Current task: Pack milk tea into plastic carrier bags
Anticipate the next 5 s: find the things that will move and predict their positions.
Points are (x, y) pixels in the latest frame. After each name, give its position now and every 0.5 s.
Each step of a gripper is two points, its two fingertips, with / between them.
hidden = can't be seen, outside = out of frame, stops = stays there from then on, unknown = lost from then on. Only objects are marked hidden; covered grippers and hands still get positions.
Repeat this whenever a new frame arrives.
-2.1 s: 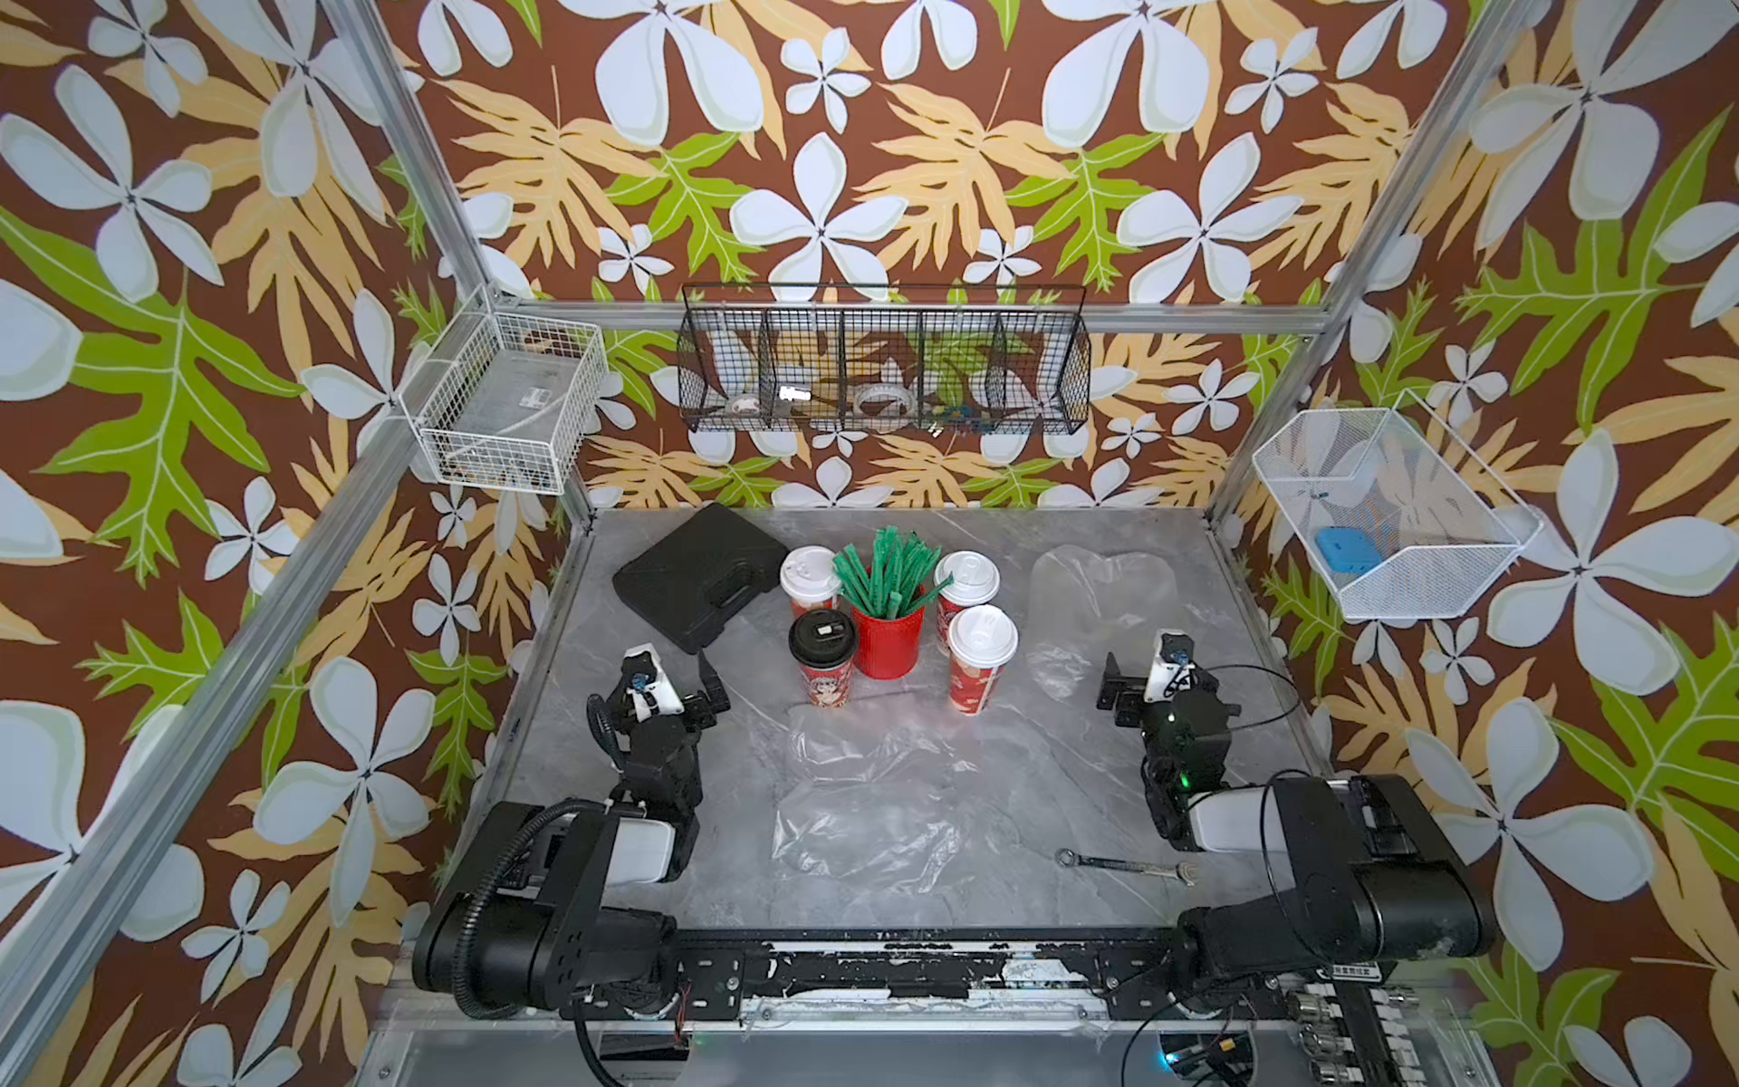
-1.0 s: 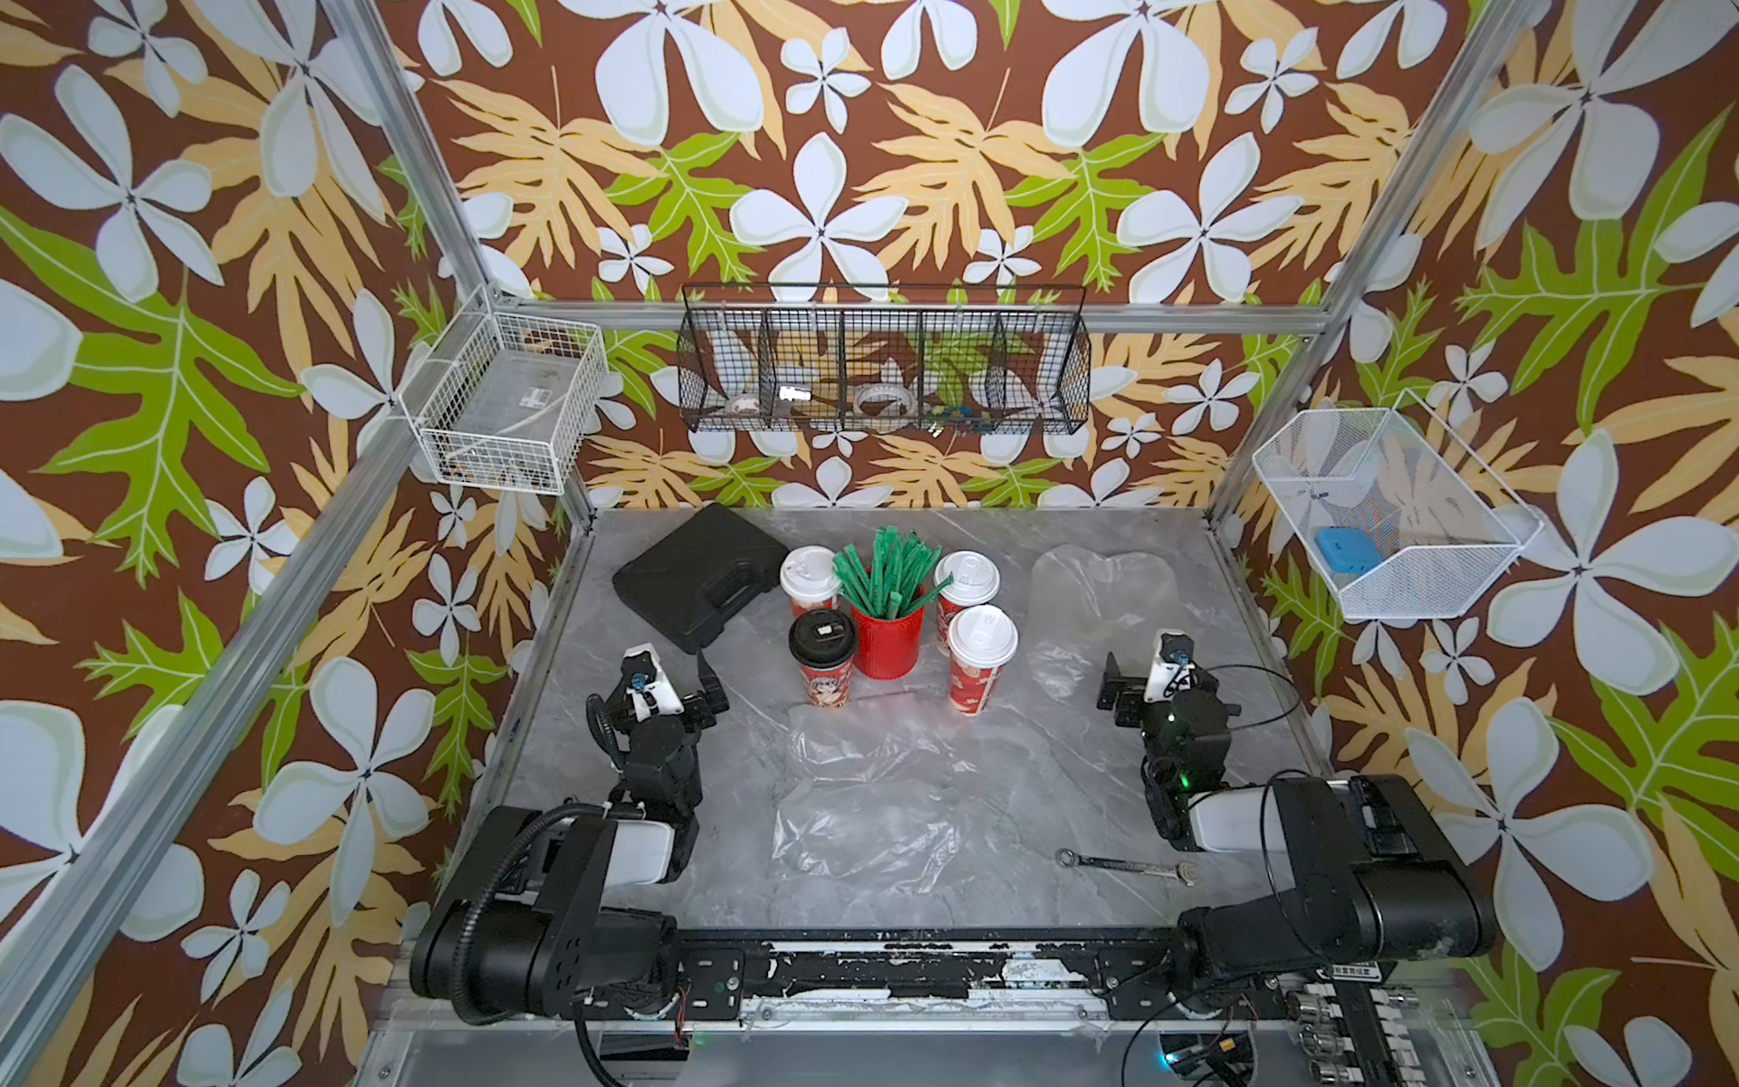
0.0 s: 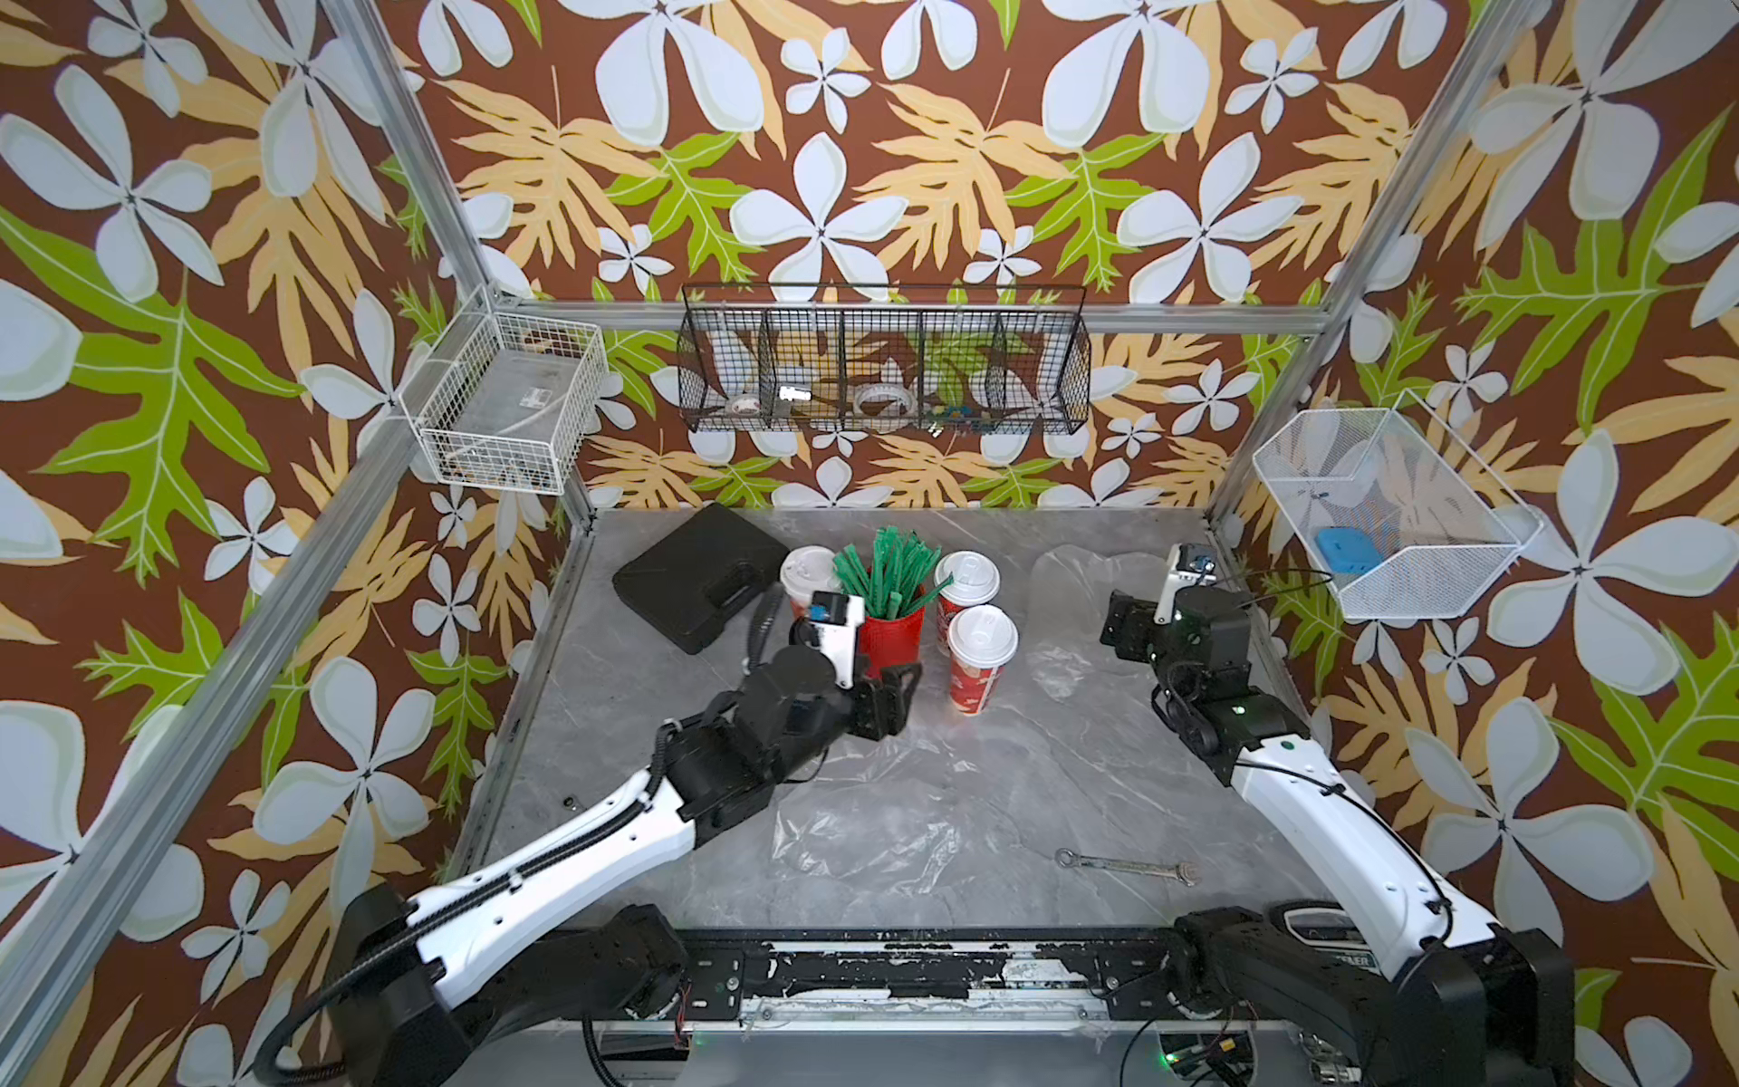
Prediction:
robot's left gripper: (872, 660)/(923, 670) (971, 762)/(1018, 772) (959, 788)/(1005, 790) (952, 784)/(1000, 782) (959, 787)/(1004, 788) (979, 785)/(990, 785) (977, 767)/(980, 767) (943, 744)/(946, 744) (917, 728)/(919, 728) (893, 728)/(896, 727) (888, 728)/(891, 728)
robot's right gripper: (1115, 595)/(1179, 606) (1133, 602)/(1201, 617) (1147, 623)/(1219, 641) (1152, 632)/(1224, 650) (1158, 634)/(1233, 654) (1159, 637)/(1233, 656) (1150, 631)/(1220, 648) (1081, 604)/(1154, 608) (981, 616)/(1050, 594) (949, 638)/(1013, 614) (952, 633)/(1016, 611)

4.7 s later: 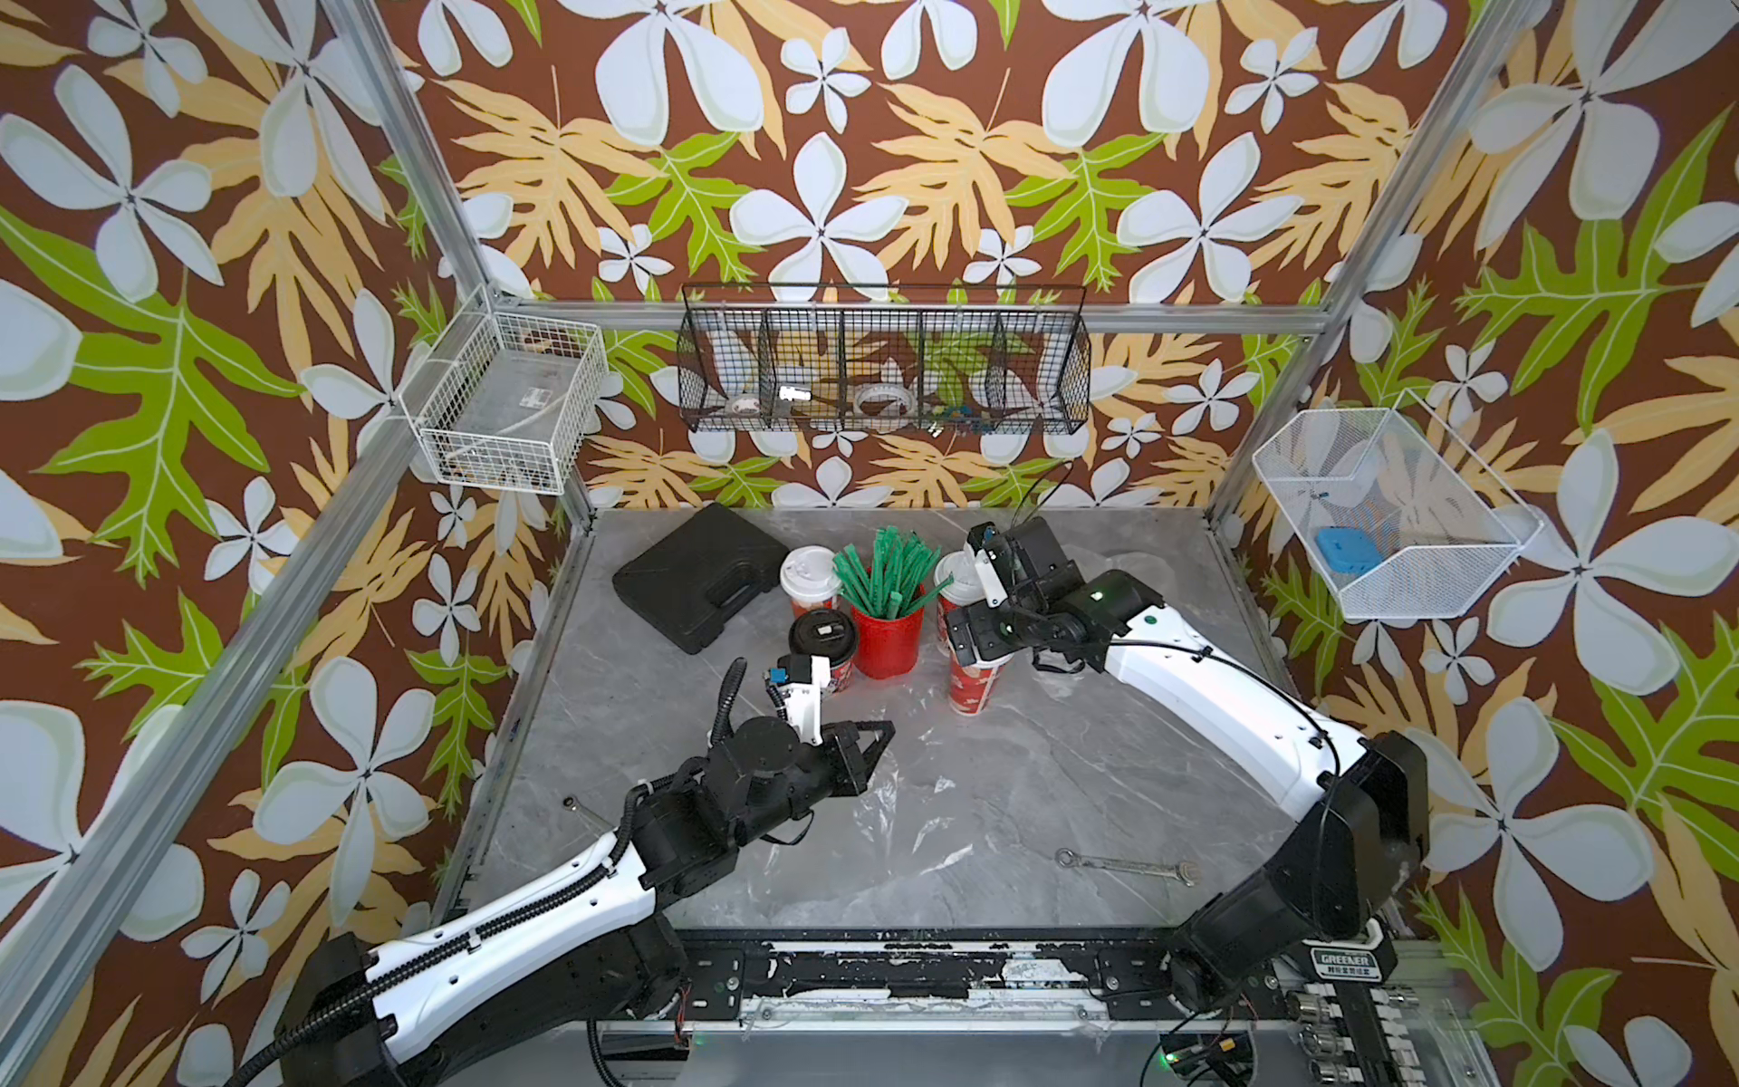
clear plastic carrier bag: (910, 791) (910, 791) (910, 791) (910, 791) (910, 789) (910, 784) (908, 778) (915, 763) (931, 743) (941, 731) (941, 728)
red milk tea cup with white lid: (975, 658) (975, 658) (976, 658) (978, 658) (978, 660) (993, 660) (1008, 669) (1016, 688) (997, 714) (973, 732) (954, 738)
robot's left gripper: (889, 727)/(892, 727) (888, 729)/(891, 728) (886, 731)/(889, 730) (884, 730)/(887, 730) (884, 724)/(886, 723) (896, 715)/(898, 714) (909, 709)/(912, 709) (930, 677)/(932, 676) (927, 673)/(929, 672) (916, 664)/(917, 664) (915, 658)/(915, 658)
robot's right gripper: (951, 633)/(1016, 610) (955, 634)/(1014, 614) (959, 638)/(1010, 620) (963, 637)/(1006, 623) (967, 632)/(1011, 619) (995, 639)/(1042, 627) (1025, 646)/(1070, 635) (1034, 666)/(1074, 657) (1019, 689)/(1055, 683) (998, 698)/(1030, 696) (982, 699)/(1012, 698)

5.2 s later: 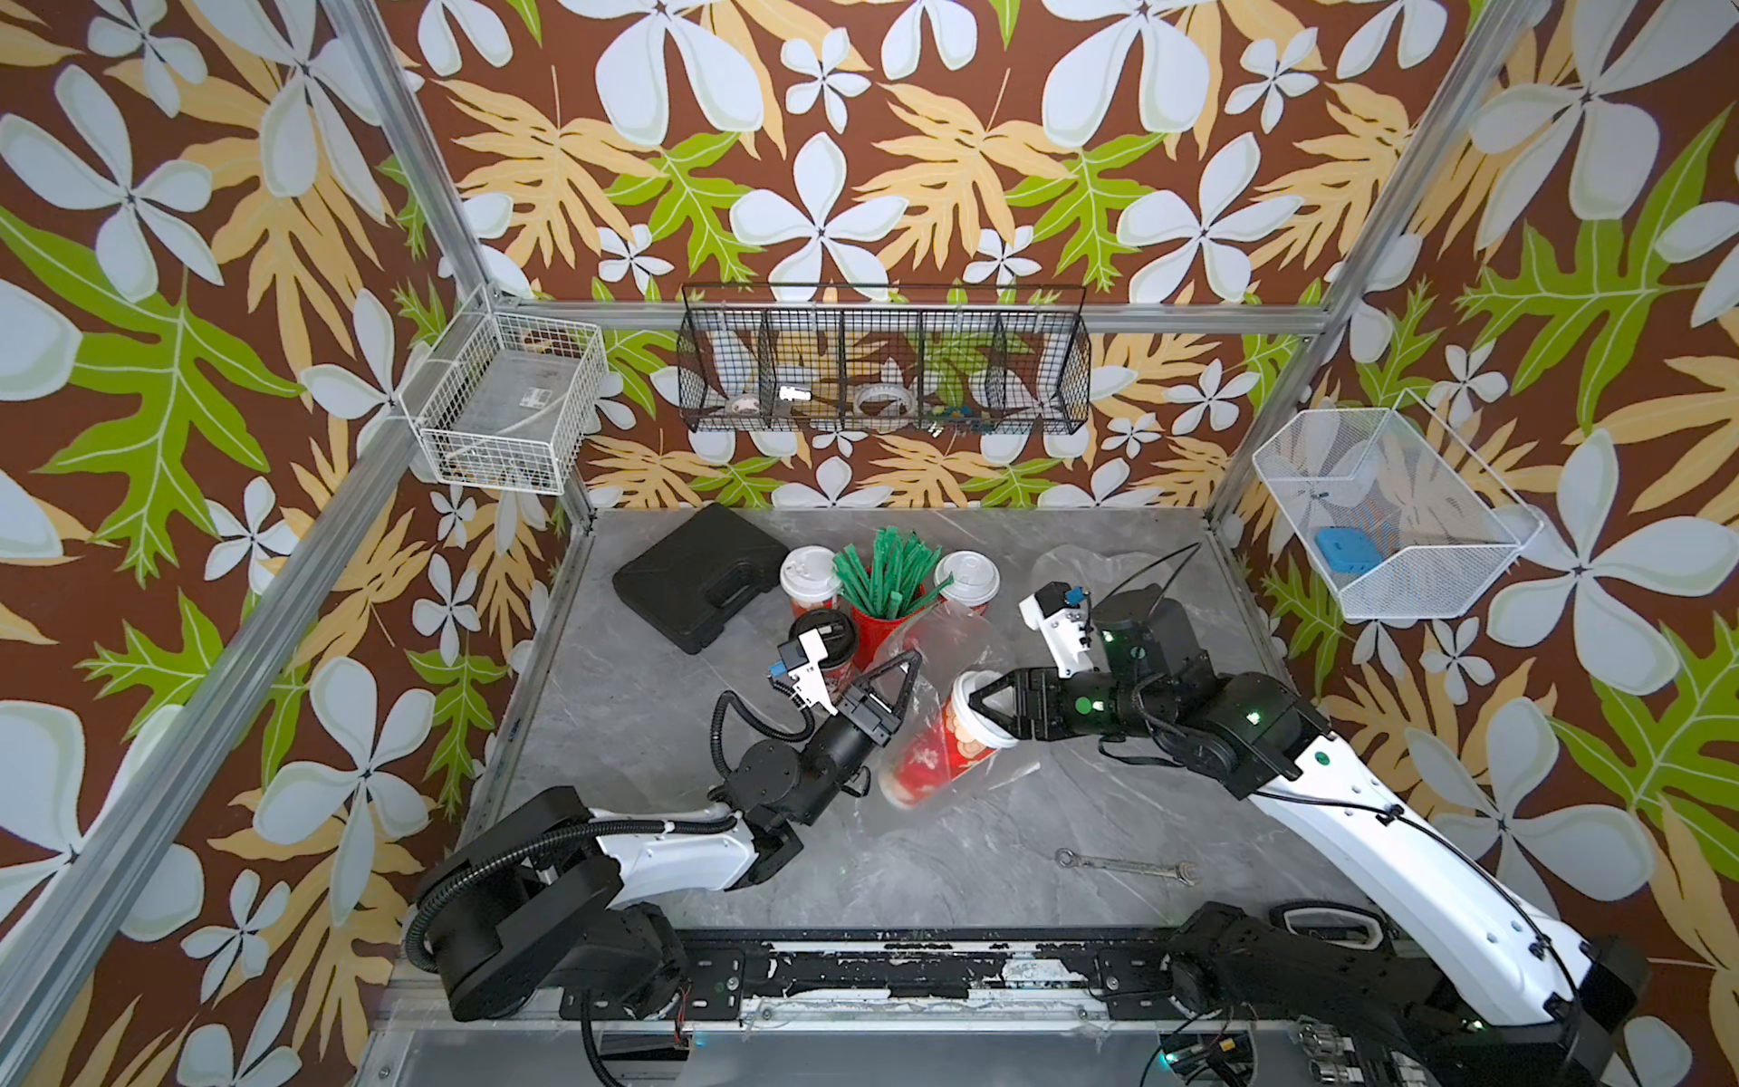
clear plastic carrier bag: (940, 728) (928, 738) (919, 755) stops
red milk tea cup with white lid: (948, 739) (929, 755) (918, 779) (921, 800) (929, 815) stops
robot's left gripper: (916, 654)/(917, 653) (913, 652)/(913, 651) (901, 649)/(901, 649) (887, 663)/(887, 662) (887, 687)/(888, 686) (886, 713)/(887, 712) stops
robot's right gripper: (973, 702)/(1004, 699) (937, 724)/(970, 715) (916, 752)/(951, 739) (924, 781)/(961, 760) (914, 811)/(954, 778) (910, 810)/(972, 763) (951, 675)/(1027, 649) (970, 587)/(1038, 574) (941, 575)/(997, 562) stops

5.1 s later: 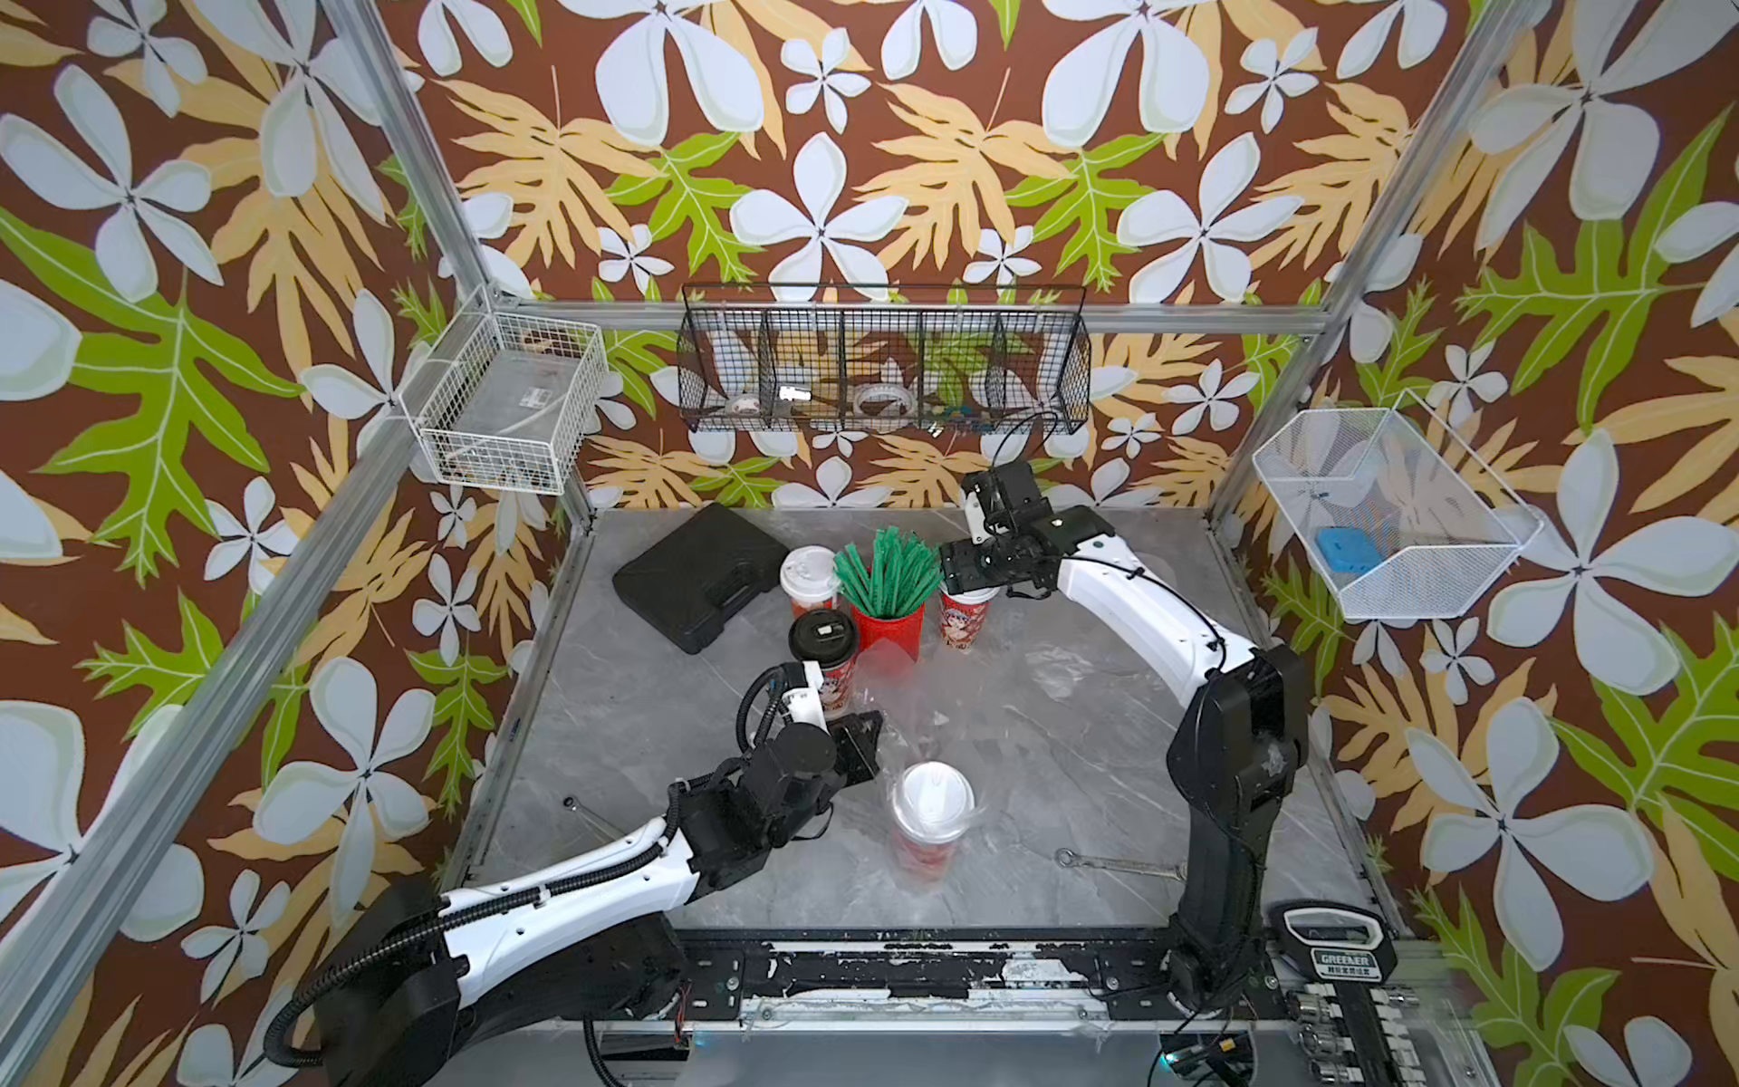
patterned red milk tea cup with white lid: (962, 598) (962, 598) (962, 601) (971, 602) (980, 603) (992, 590) (1020, 562) (1012, 552) (979, 568) (955, 620) (941, 654)
robot's right gripper: (944, 573)/(993, 563) (941, 573)/(996, 561) (939, 575)/(987, 563) (944, 575)/(986, 564) (962, 574)/(1004, 564) (979, 559)/(1023, 549) (1016, 541)/(1064, 531) (1041, 527)/(1089, 517) (1000, 549)/(1036, 533) (967, 597)/(998, 578) (945, 626)/(977, 605)

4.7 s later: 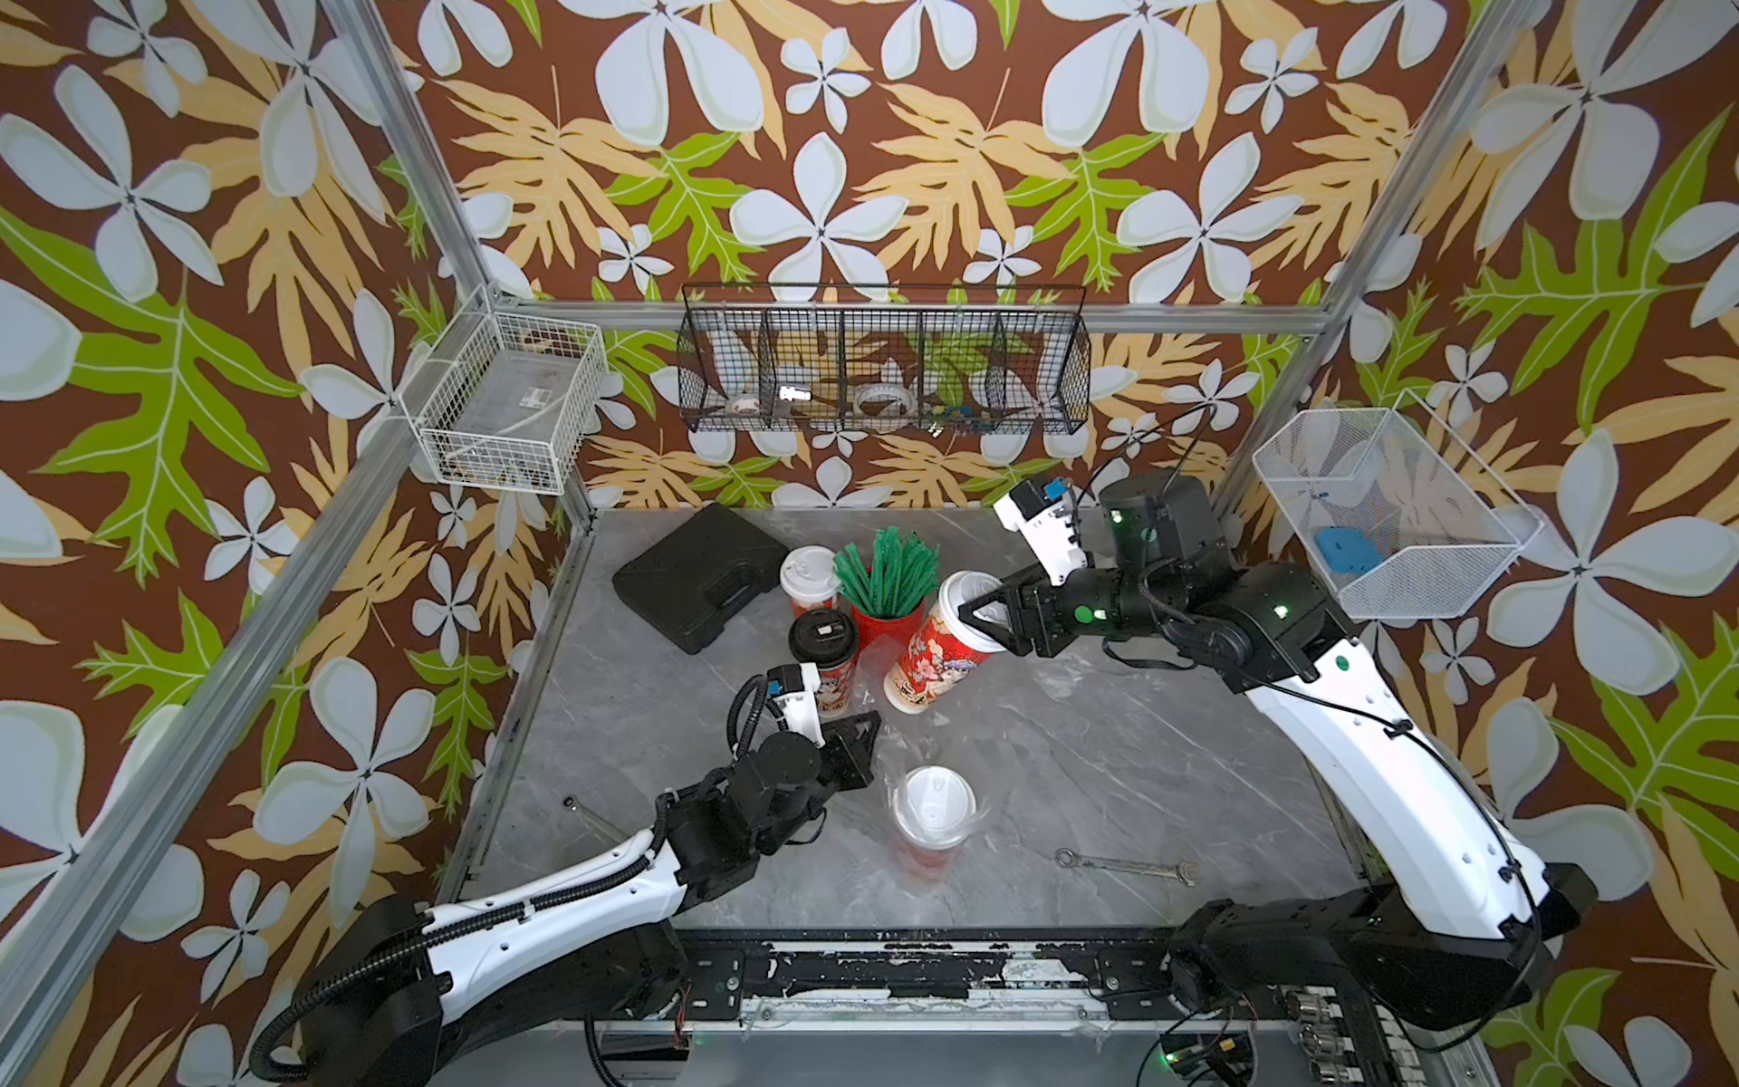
patterned red milk tea cup with white lid: (945, 641) (938, 663) (931, 682) (928, 687) (931, 690) (928, 708) (927, 723) stops
robot's right gripper: (962, 613)/(993, 594) (931, 635)/(962, 612) (921, 667)/(951, 641) (917, 667)/(947, 642) (922, 674)/(952, 648) (914, 696)/(943, 670) (911, 713)/(941, 688) (903, 718)/(945, 684) (925, 683)/(982, 645) (993, 703)/(1004, 698) (982, 675)/(985, 674)

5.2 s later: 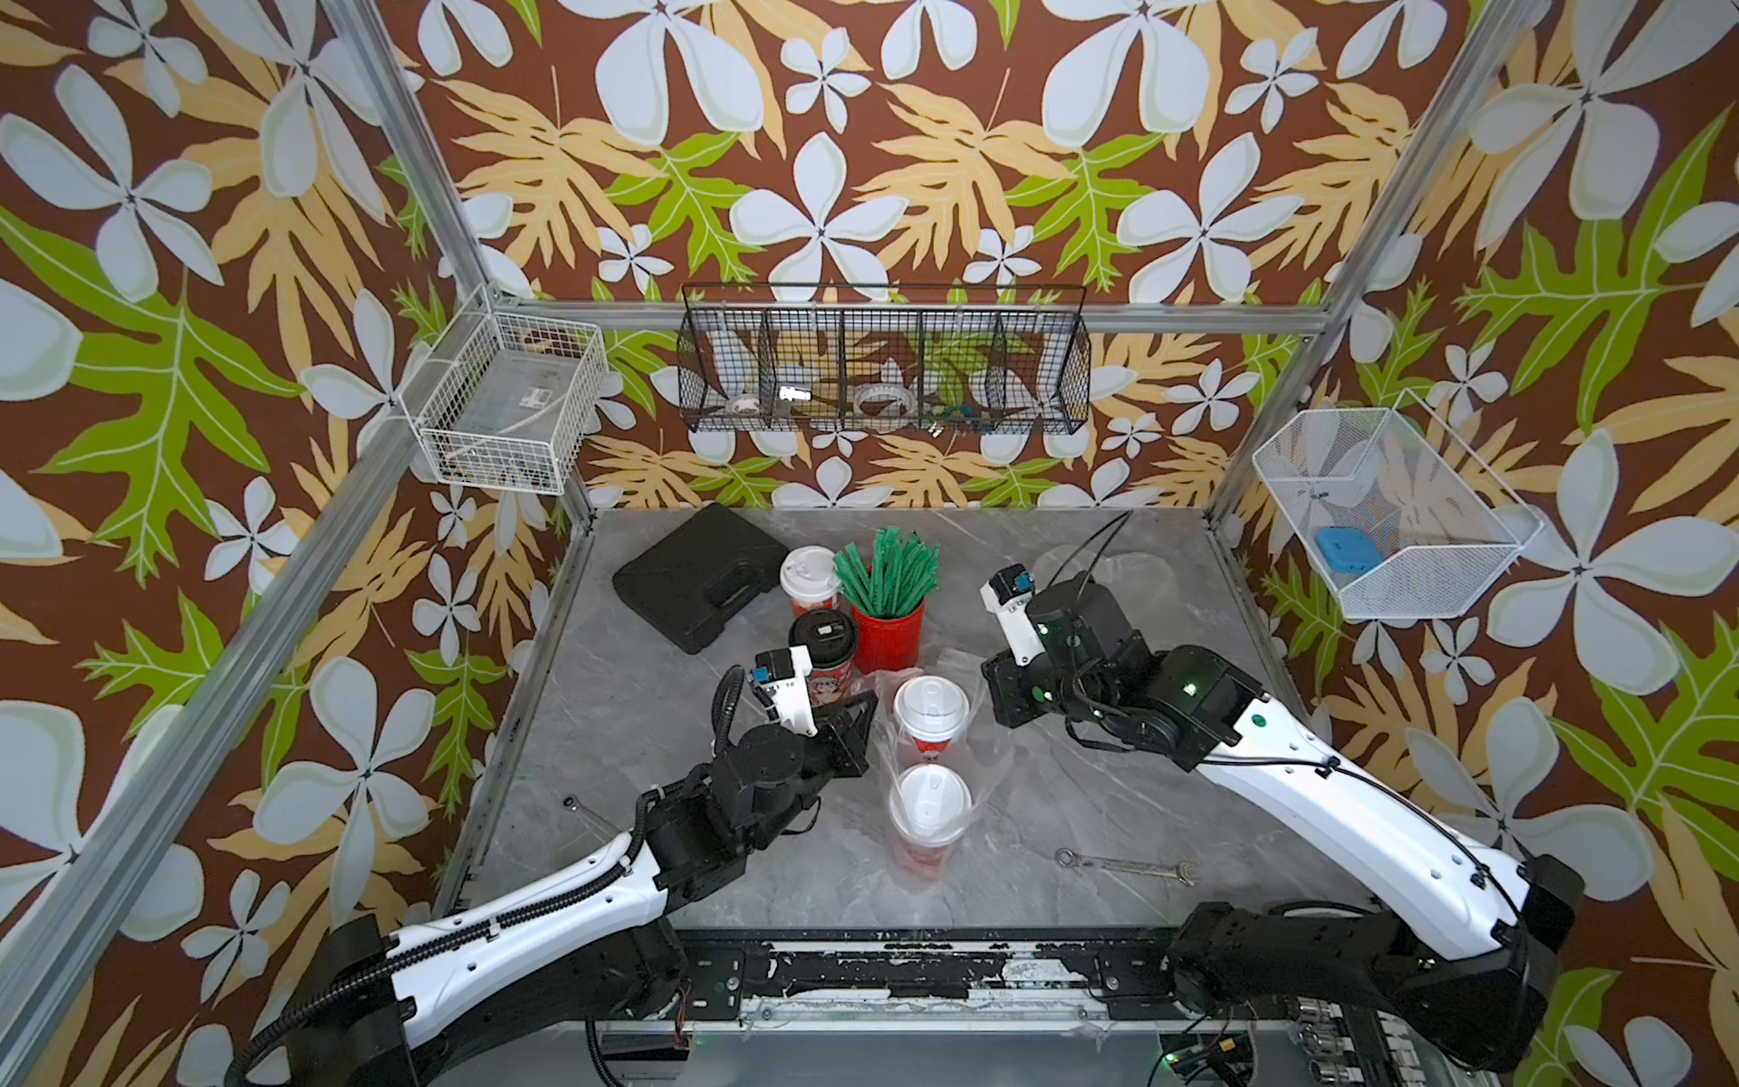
green wrapped straw: (894, 587) (894, 587) (894, 587) (894, 587) (894, 587) (892, 592) (891, 592) (891, 592) (909, 579) (940, 563) (948, 584)
robot's right gripper: (982, 671)/(985, 670) (969, 632)/(1003, 620) (914, 555)/(936, 547) (882, 570)/(899, 563) (885, 563)/(901, 556) (886, 565)/(904, 557) (892, 567)/(897, 564) (894, 561)/(896, 561) (921, 528)/(924, 527) (975, 505)/(978, 504) (974, 564)/(976, 563)

